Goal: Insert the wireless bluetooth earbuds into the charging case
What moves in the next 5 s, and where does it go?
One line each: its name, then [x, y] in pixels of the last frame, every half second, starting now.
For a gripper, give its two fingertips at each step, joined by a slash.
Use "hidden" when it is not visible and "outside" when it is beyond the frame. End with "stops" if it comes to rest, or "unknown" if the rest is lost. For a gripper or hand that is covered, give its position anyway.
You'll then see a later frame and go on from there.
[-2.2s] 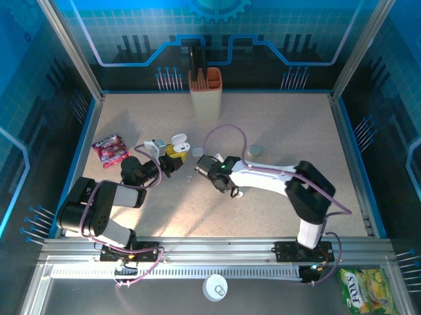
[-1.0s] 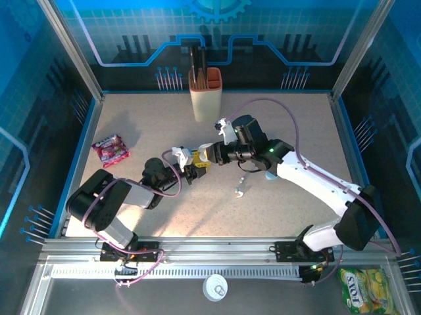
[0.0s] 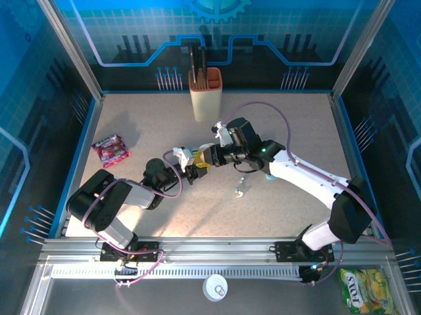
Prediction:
white charging case: [207, 152] [207, 153] [207, 153] [207, 152] [207, 151] [207, 151] [206, 151] [217, 154] [230, 167] [236, 165] [236, 165]
robot's left gripper: [208, 155]/[211, 162] [208, 156]/[211, 162] [208, 155]/[211, 162] [208, 156]/[212, 162] [207, 153]/[211, 159] [208, 150]/[211, 156] [207, 149]/[212, 157] [198, 150]/[209, 168] [189, 148]/[203, 165] [186, 143]/[203, 157] [185, 148]/[202, 161]
robot's right gripper: [204, 156]/[207, 156] [204, 157]/[209, 156] [206, 151]/[213, 148] [204, 146]/[210, 144] [213, 145]/[224, 145] [209, 151]/[215, 155] [208, 150]/[210, 152] [220, 152]/[223, 154] [230, 165]/[234, 166] [238, 158]/[250, 160] [247, 144]/[266, 142]

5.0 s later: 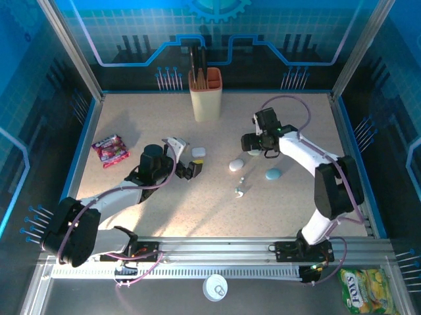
mint green charging case: [255, 150] [255, 150] [252, 152] [251, 153] [251, 154] [250, 152] [244, 148] [240, 146] [240, 146] [237, 150] [232, 155]
robot's left gripper: [185, 148]/[202, 161] [186, 149]/[203, 162] [187, 149]/[203, 162] [187, 149]/[203, 162] [187, 149]/[203, 162] [190, 147]/[206, 160] [209, 150]/[223, 163] [235, 144]/[247, 158] [240, 144]/[244, 149] [236, 154]/[238, 158] [231, 159]/[231, 162]
robot's right gripper: [247, 144]/[266, 143] [242, 146]/[261, 143] [241, 154]/[257, 151] [243, 154]/[257, 147] [245, 155]/[252, 150] [244, 150]/[252, 147] [240, 141]/[247, 142] [240, 138]/[244, 141] [241, 137]/[244, 140] [239, 139]/[247, 139] [238, 155]/[241, 147]

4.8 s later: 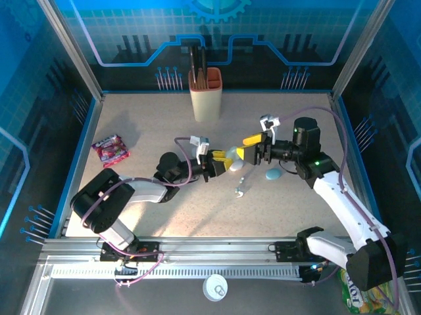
mint green charging case: [232, 154] [231, 157] [231, 157] [230, 154] [232, 153] [228, 152] [224, 150] stops
robot's left gripper: [231, 157]/[232, 160] [231, 161]/[231, 163] [231, 161]/[231, 163] [230, 155]/[230, 162] [220, 143]/[228, 164] [223, 143]/[232, 163] [225, 145]/[231, 158] stops
robot's right gripper: [238, 150]/[244, 142] [236, 156]/[239, 150] [235, 156]/[237, 152] [235, 153]/[236, 151] [236, 151]/[237, 153] [228, 148]/[228, 150] stops

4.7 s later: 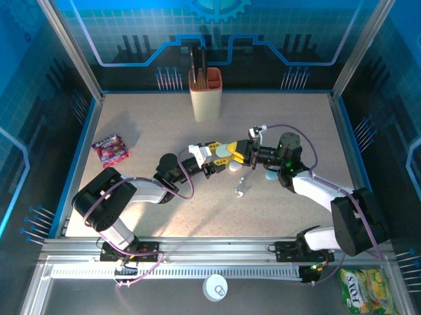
mint green charging case: [224, 151] [224, 151] [225, 152] [223, 152] [218, 158] [218, 160] [217, 162] [214, 160] [207, 157] [203, 156] [203, 156]
robot's left gripper: [226, 147]/[230, 157] [226, 147]/[231, 158] [227, 148]/[231, 157] [225, 149]/[228, 157] [222, 157]/[223, 165] [222, 160]/[223, 168] [222, 165]/[222, 174] [217, 160]/[218, 168] [211, 159]/[213, 166] [207, 159]/[209, 166] [207, 159]/[209, 166]
robot's right gripper: [229, 149]/[228, 151] [229, 149]/[229, 152] [230, 148]/[230, 152] [239, 142]/[243, 145] [226, 164]/[236, 150] [224, 158]/[235, 145] [226, 151]/[239, 139] [241, 157]/[255, 151] [238, 181]/[248, 181] [236, 175]/[246, 175] [234, 176]/[241, 176]

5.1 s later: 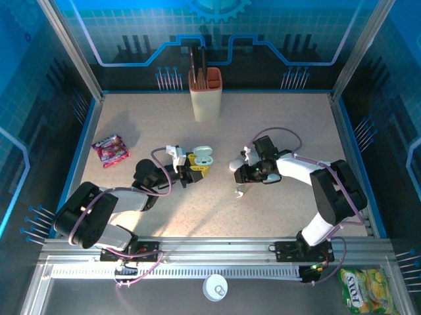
robot's right gripper: [236, 180]/[243, 179] [239, 182]/[245, 182] [242, 178]/[246, 180] [244, 181]/[247, 182] [247, 185]/[251, 186] [239, 176]/[246, 176] [237, 183]/[245, 183] [239, 189]/[246, 189] [239, 185]/[245, 186] [239, 186]/[242, 186] [245, 182]/[248, 182]

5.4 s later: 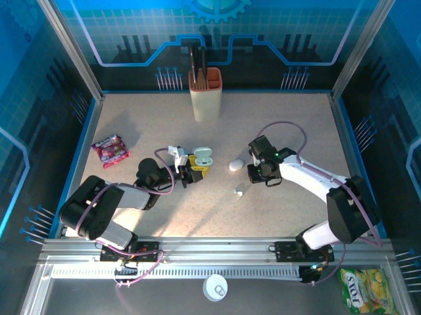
mint green charging case: [203, 157] [205, 157] [207, 158] [208, 159] [208, 159] [208, 160] [207, 163] [202, 162] [192, 155] [189, 152] [189, 152]
mint green earbud: hidden hidden hidden hidden hidden hidden [210, 167] [206, 165] [196, 158] [193, 156] [193, 156]
mint green earbud: [236, 191] [236, 191] [236, 191] [236, 191] [236, 191] [236, 191] [236, 191] [236, 191] [236, 191] hidden [235, 199]
robot's left gripper: [206, 160]/[209, 167] [207, 159]/[210, 166] [208, 159]/[211, 166] [211, 163]/[213, 170] [211, 163]/[213, 170] [211, 162]/[213, 170] [210, 164]/[212, 173] [202, 161]/[205, 168] [191, 155]/[195, 161] stops
robot's right gripper: [253, 177]/[257, 176] [257, 177]/[260, 176] [239, 165]/[242, 163] [214, 160]/[217, 158] [211, 162]/[215, 159] [211, 162]/[219, 156] [236, 165]/[246, 163] [234, 186]/[243, 185] [228, 186]/[237, 184] [228, 193]/[237, 191] [227, 194]/[236, 192]

